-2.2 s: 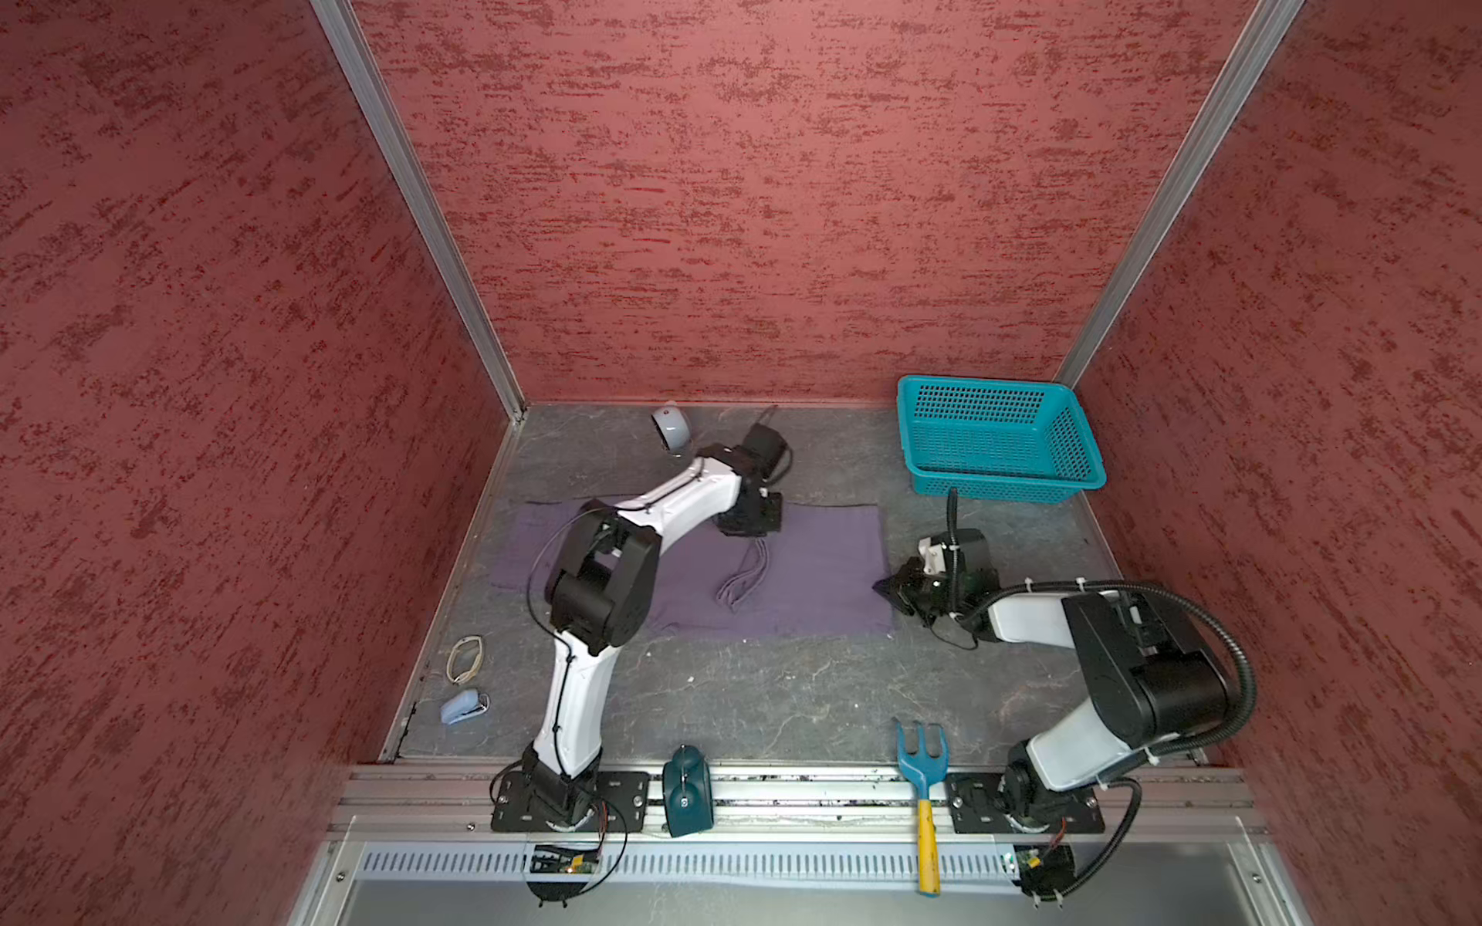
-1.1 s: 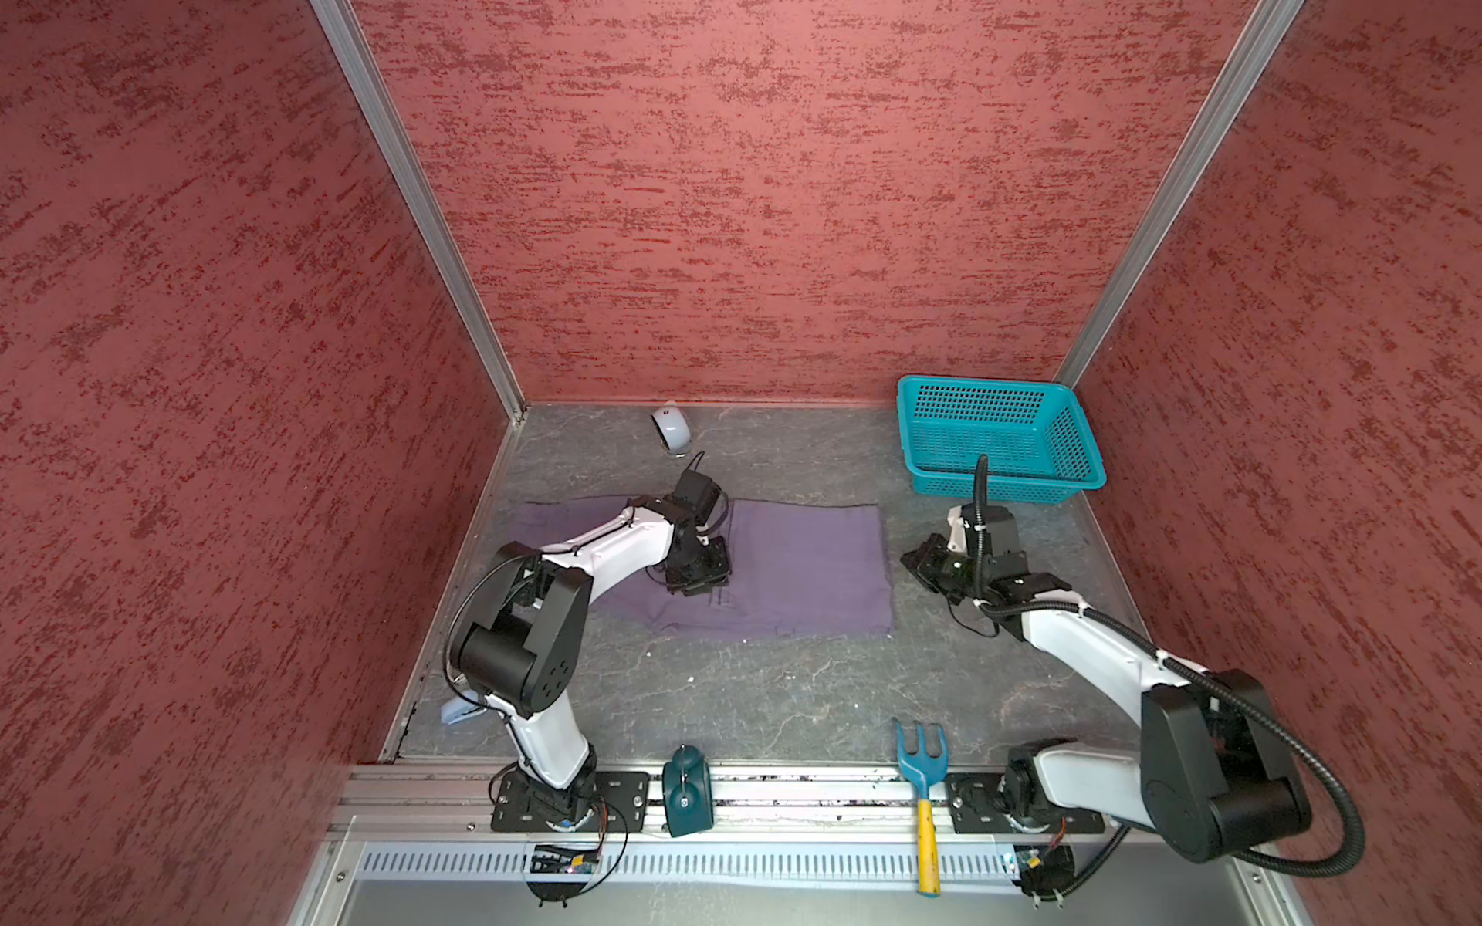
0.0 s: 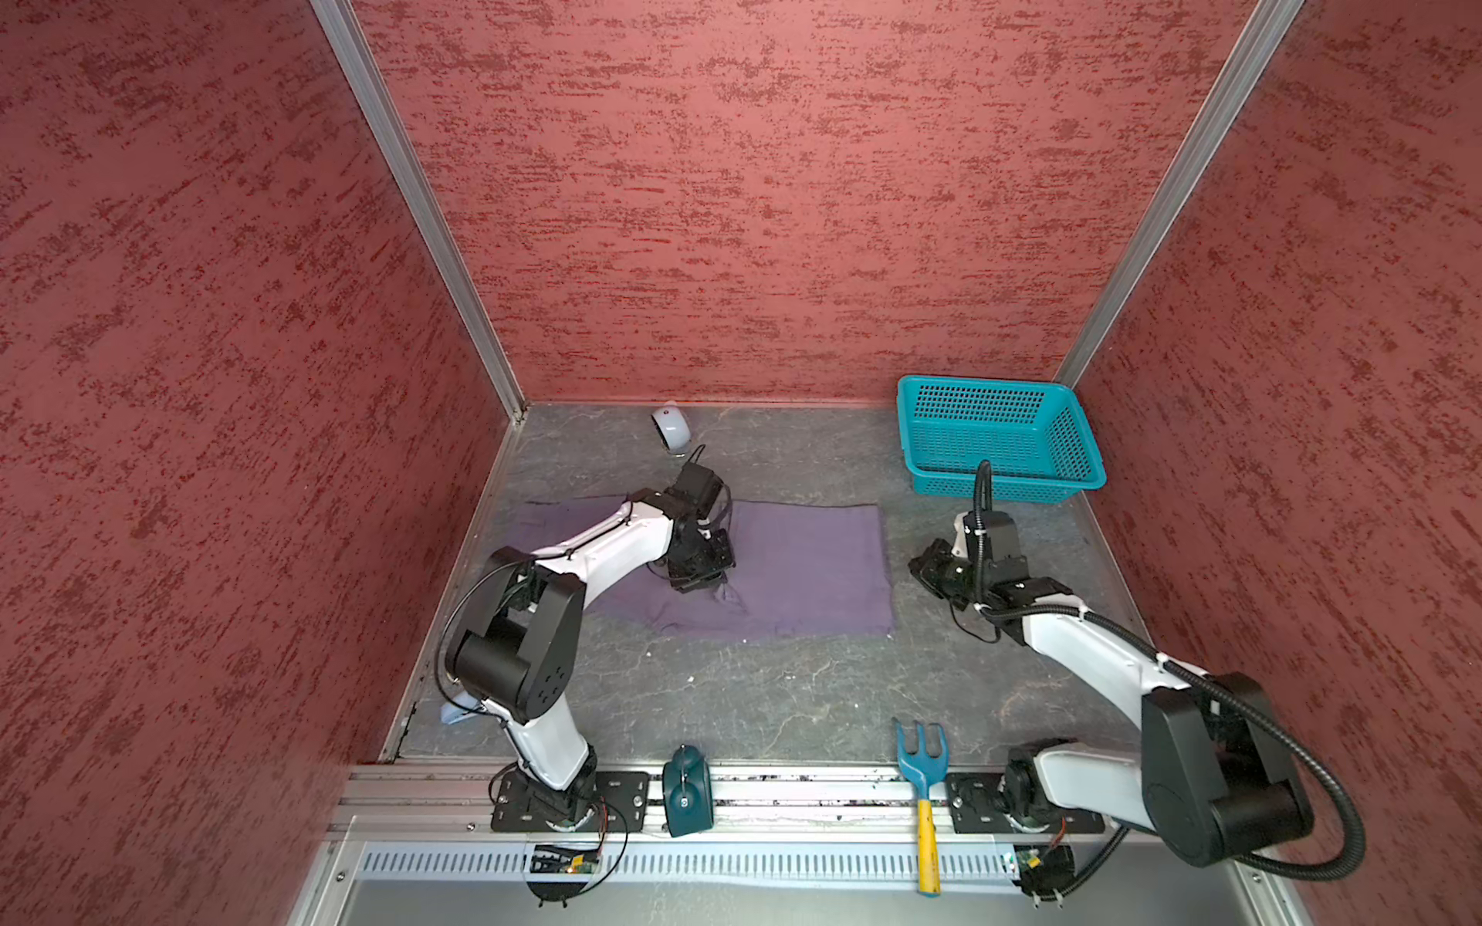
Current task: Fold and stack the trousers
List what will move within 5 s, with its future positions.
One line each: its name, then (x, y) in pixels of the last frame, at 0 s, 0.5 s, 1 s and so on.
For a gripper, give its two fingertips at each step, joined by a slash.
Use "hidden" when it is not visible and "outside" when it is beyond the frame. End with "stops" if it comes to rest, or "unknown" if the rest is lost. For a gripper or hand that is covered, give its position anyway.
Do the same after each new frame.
purple trousers: (713, 567) (706, 572) (706, 572) (711, 572) (735, 572) (803, 569) (882, 562) (901, 560) (901, 560) (891, 562) (872, 567)
robot's left gripper: (724, 581)/(725, 581) (713, 603)/(714, 602) (715, 608)/(715, 608) (714, 614)/(715, 613) (726, 608)/(731, 605) (710, 603)/(726, 594) (651, 572)/(669, 561) (667, 581)/(688, 565) (681, 554)/(704, 538) (695, 569)/(719, 555) (663, 560)/(664, 559)
robot's right gripper: (912, 563)/(912, 563) (912, 565)/(912, 565) (879, 572)/(898, 585) (859, 553)/(866, 556) (900, 552)/(900, 553) (955, 555)/(956, 556) (1032, 520)/(1033, 521) (1036, 502)/(1037, 503) (1027, 507)/(1028, 508) (1023, 515)/(1025, 516) (1008, 536)/(1009, 537)

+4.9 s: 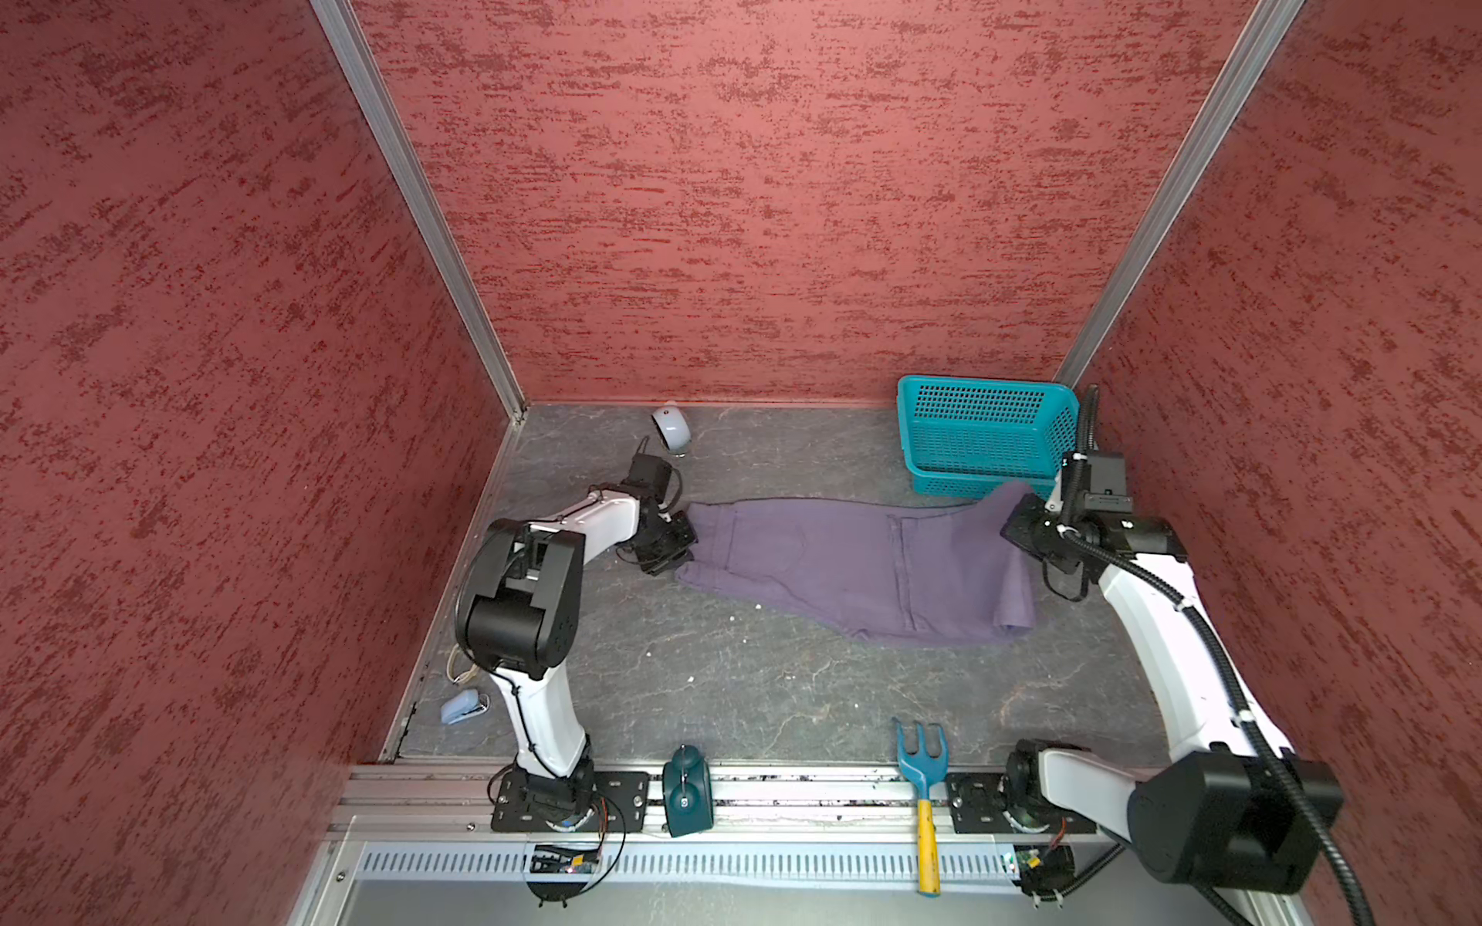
purple trousers: (880, 565) (838, 574) (813, 579) (813, 579) (813, 579) (813, 579) (813, 579) (813, 579) (796, 579) (776, 579) (776, 579)
robot's left gripper: (687, 559)/(688, 558) (601, 558)/(616, 546) (728, 535)/(742, 531) (803, 560)/(827, 558) (815, 586)/(843, 586) (822, 580)/(844, 580) (830, 578)/(836, 577) (834, 570)/(835, 570) (813, 570)/(814, 570) (795, 539)/(795, 539) (790, 561)/(793, 561)
robot's right gripper: (1015, 530)/(1017, 530) (969, 557)/(988, 571) (1015, 542)/(1045, 559) (978, 607)/(978, 607) (973, 605)/(973, 605) (981, 579)/(981, 579) (990, 567)/(990, 567) (993, 566)/(993, 566) (992, 578)/(992, 578) (987, 580)/(994, 586) (952, 597)/(971, 614)

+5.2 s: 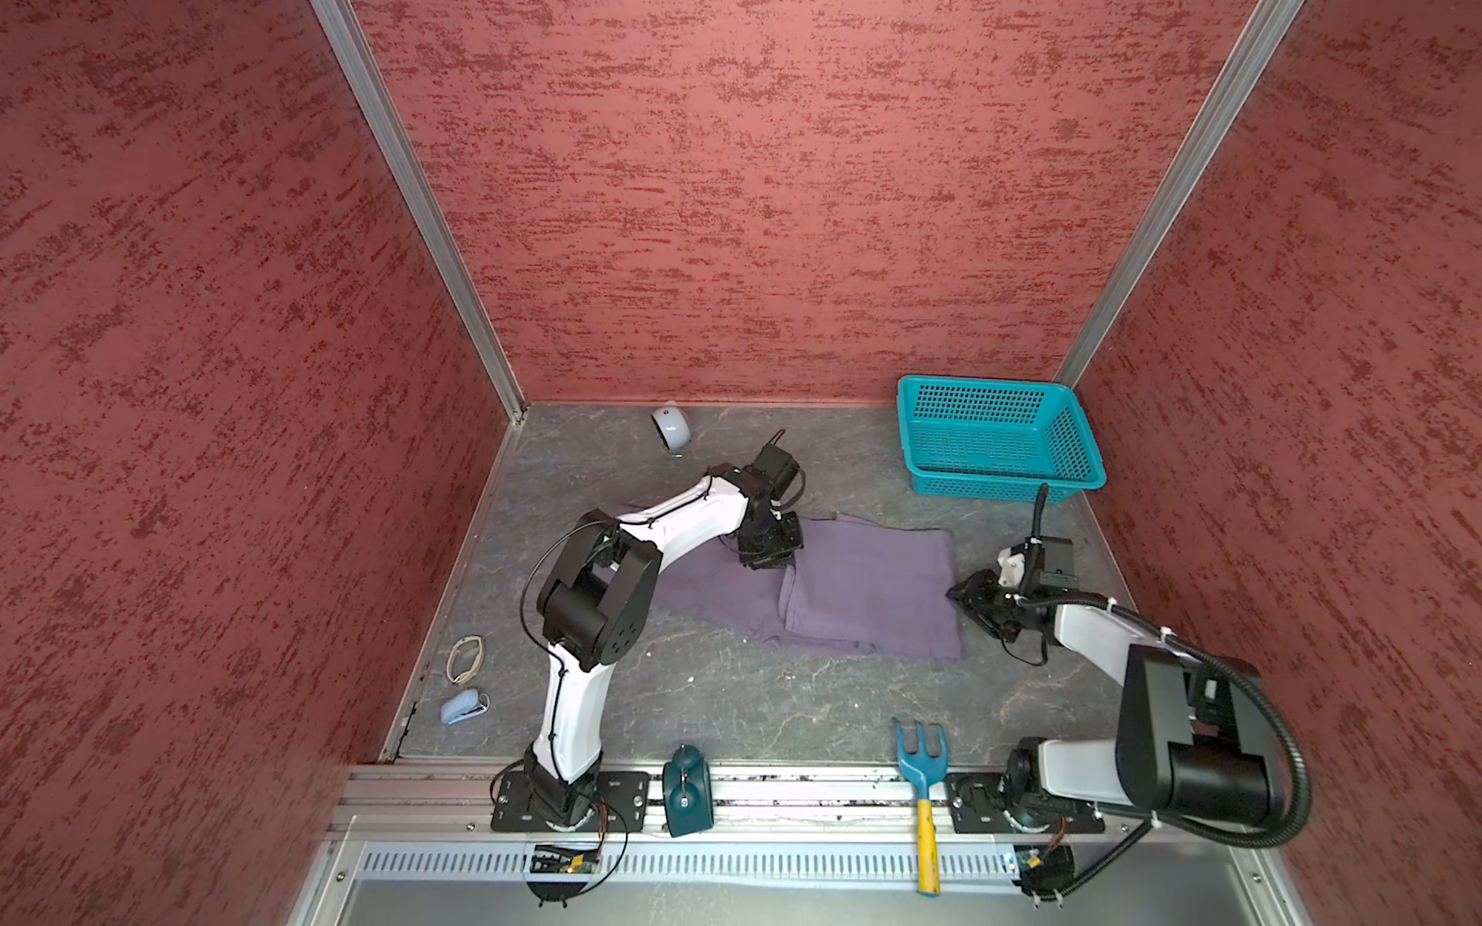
purple trousers: (776, 579) (785, 579) (870, 574) (885, 567) (882, 567) (898, 559) (872, 566) (848, 573) stops
robot's left gripper: (788, 565)/(794, 563) (774, 571)/(799, 562) (742, 559)/(763, 549) (673, 559)/(688, 551) (689, 577)/(706, 570) (750, 601)/(767, 596) (740, 595)/(758, 588) stops
robot's right gripper: (949, 593)/(964, 609) (966, 597)/(967, 597) (1046, 550)/(1047, 550) (1061, 516)/(1061, 517) (1013, 483)/(1014, 483) (959, 469)/(960, 470) (893, 485)/(893, 486) (838, 515)/(838, 515) (806, 533)/(806, 533) (784, 528)/(785, 528) (754, 546)/(765, 548)

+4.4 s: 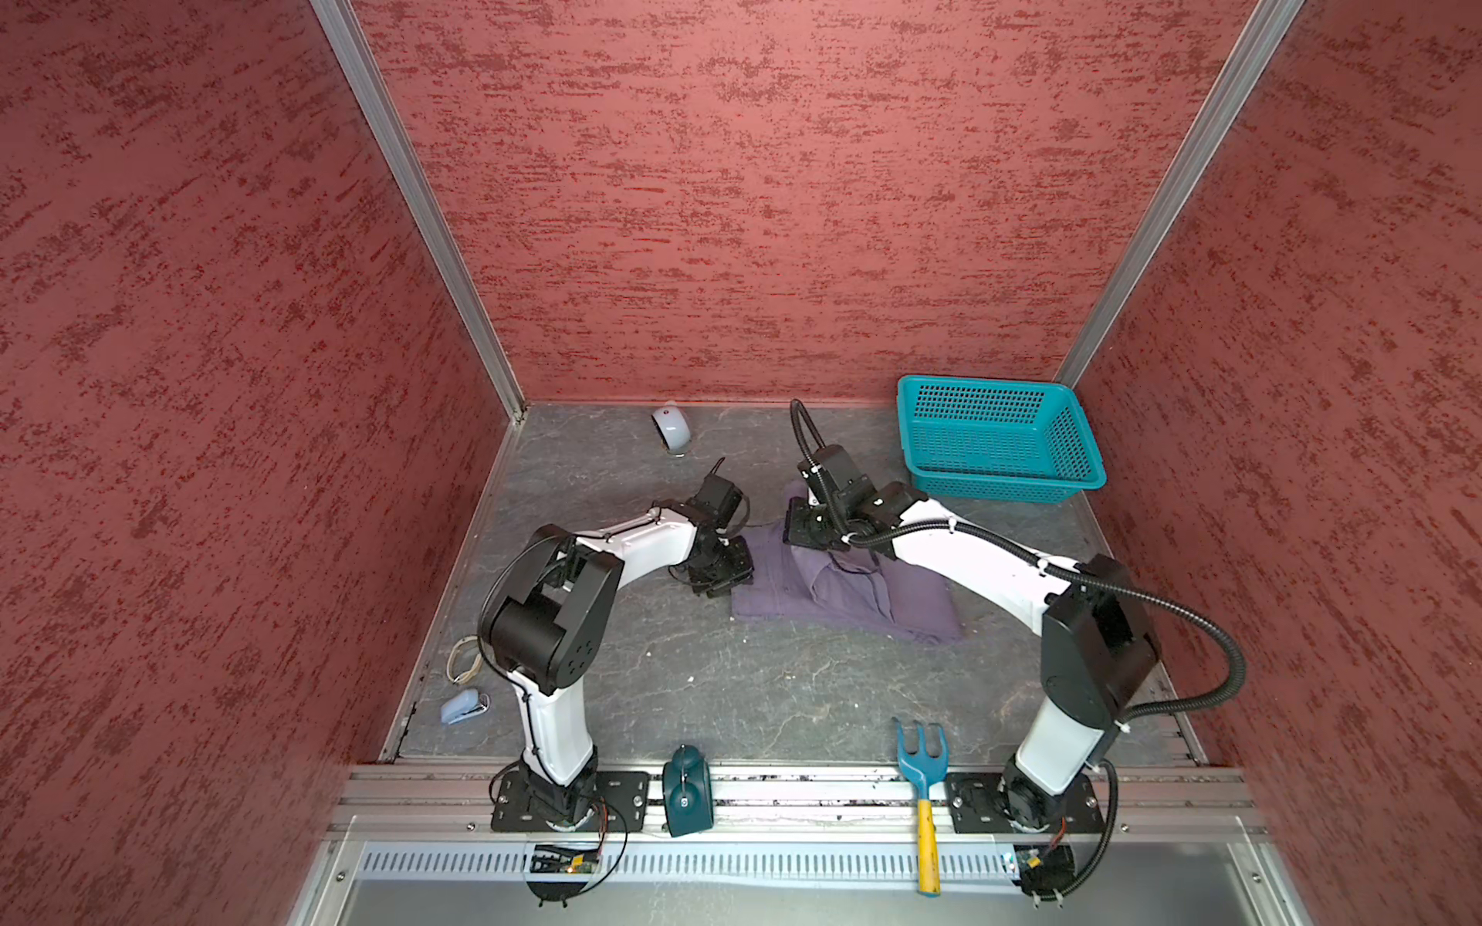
robot's left gripper: (734, 590)/(751, 583) (735, 590)/(752, 582) (735, 590)/(752, 582) (731, 592)/(747, 584) (724, 599)/(738, 591) (734, 595)/(745, 587) (736, 594)/(747, 587) (737, 594)/(747, 587) (738, 593)/(748, 586) (673, 574)/(686, 563) (743, 570)/(751, 566)
robot's right gripper: (789, 530)/(790, 530) (764, 546)/(770, 547) (757, 526)/(771, 528) (758, 552)/(780, 554) (754, 566)/(775, 569) (765, 569)/(765, 569) (765, 565)/(765, 565) (753, 543)/(753, 543) (741, 546)/(756, 548) (775, 515)/(793, 516) (893, 602)/(893, 602)

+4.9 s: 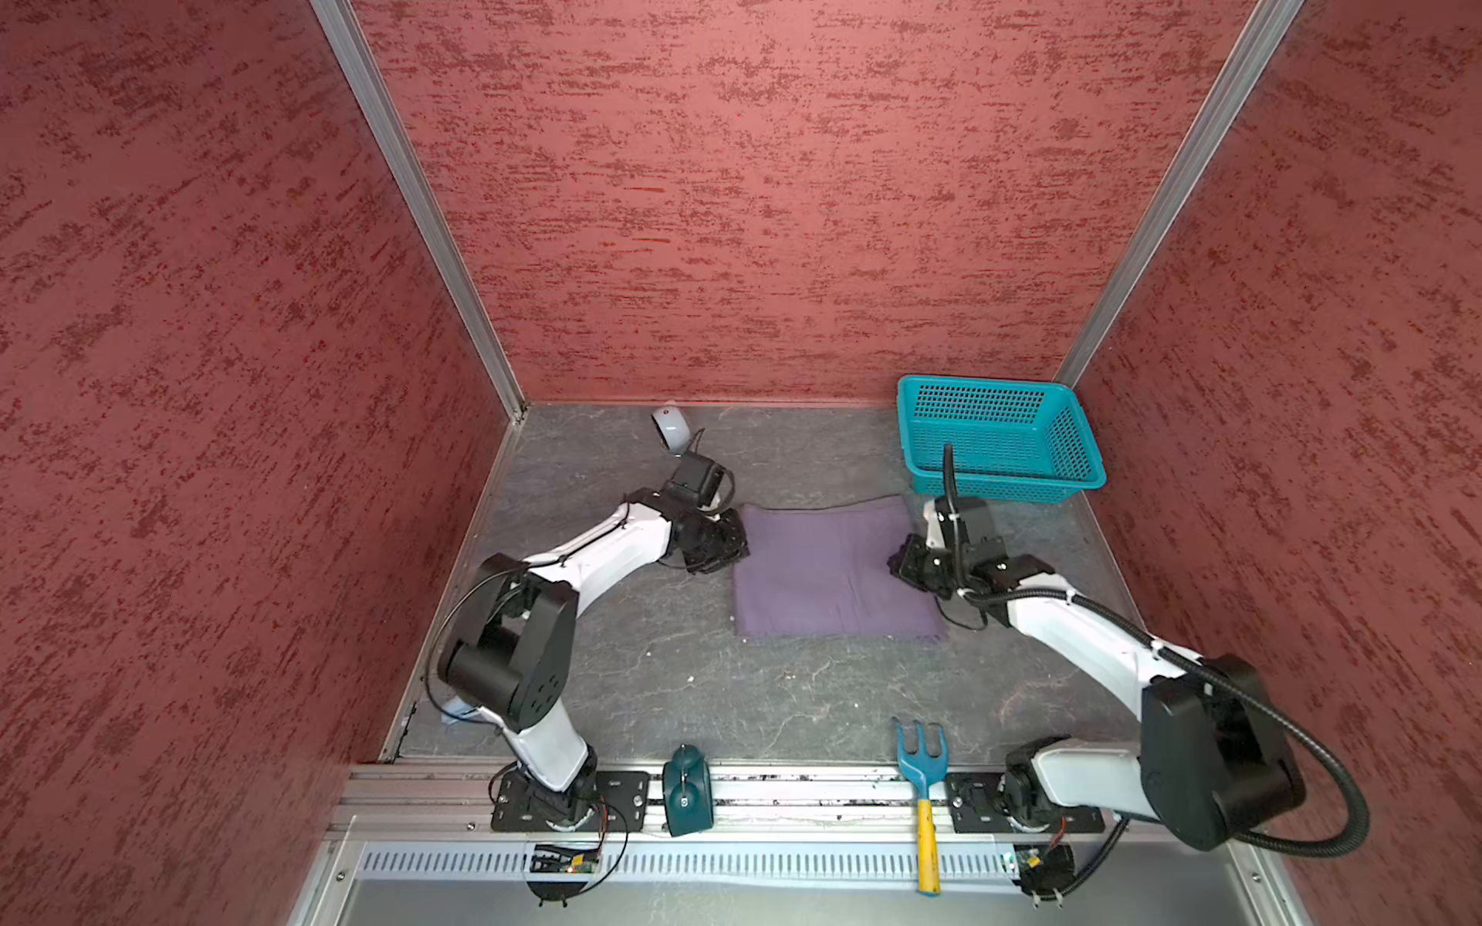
purple trousers: (834, 572) (824, 573) (814, 575) (804, 576) (744, 575) (683, 574) (671, 574) (646, 544) (624, 531) stops
robot's left gripper: (738, 558)/(747, 553) (734, 577)/(741, 572) (671, 570)/(680, 563) (747, 537)/(766, 530) (728, 566)/(745, 558) (623, 565)/(644, 553) (685, 600)/(712, 591) (657, 570)/(680, 554) (615, 556)/(636, 537) (666, 533)/(693, 521) (694, 538)/(707, 534)
robot's right gripper: (888, 564)/(888, 564) (886, 611)/(886, 611) (824, 607)/(824, 607) (865, 543)/(870, 545) (910, 577)/(927, 589) (840, 583)/(847, 587) stops

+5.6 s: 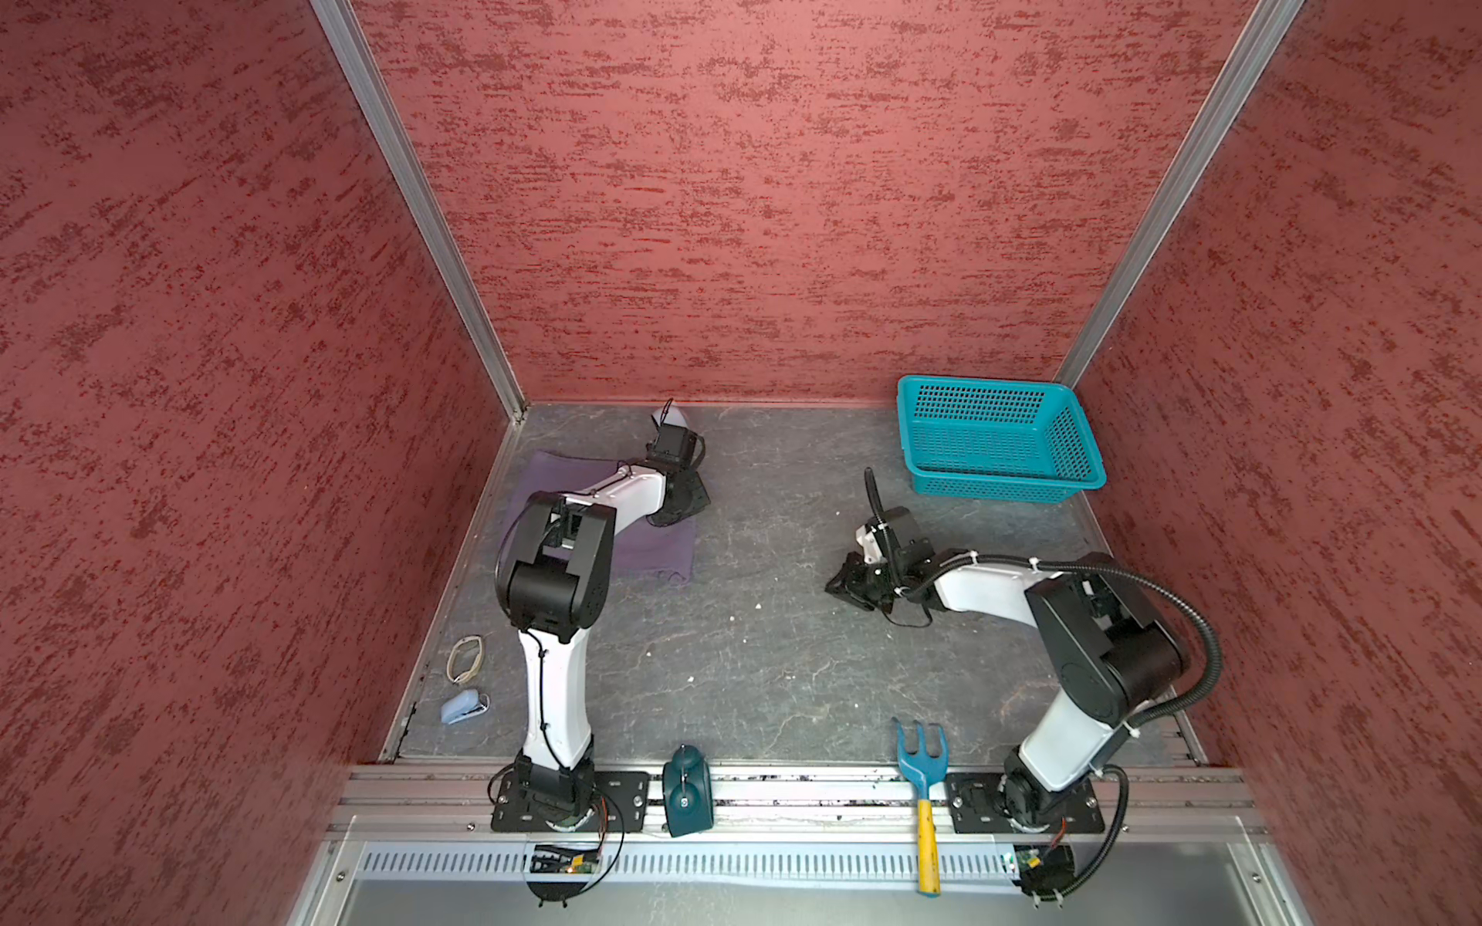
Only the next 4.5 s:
robot's left gripper: (683, 509)/(694, 504) (680, 489)/(704, 477) (621, 477)/(652, 459) (667, 556)/(695, 541) (665, 546)/(686, 532) (667, 544)/(689, 530) (610, 453)/(652, 425) (546, 493)/(596, 459) (552, 533)/(610, 512) (566, 554)/(622, 543)
robot's right gripper: (827, 588)/(834, 592) (831, 589)/(837, 592) (872, 512)/(886, 516) (884, 525)/(900, 529) (886, 526)/(902, 531) (885, 529)/(903, 534) (936, 474)/(975, 483) (997, 477)/(1066, 491) (966, 512)/(1034, 519) (966, 548)/(1028, 561)

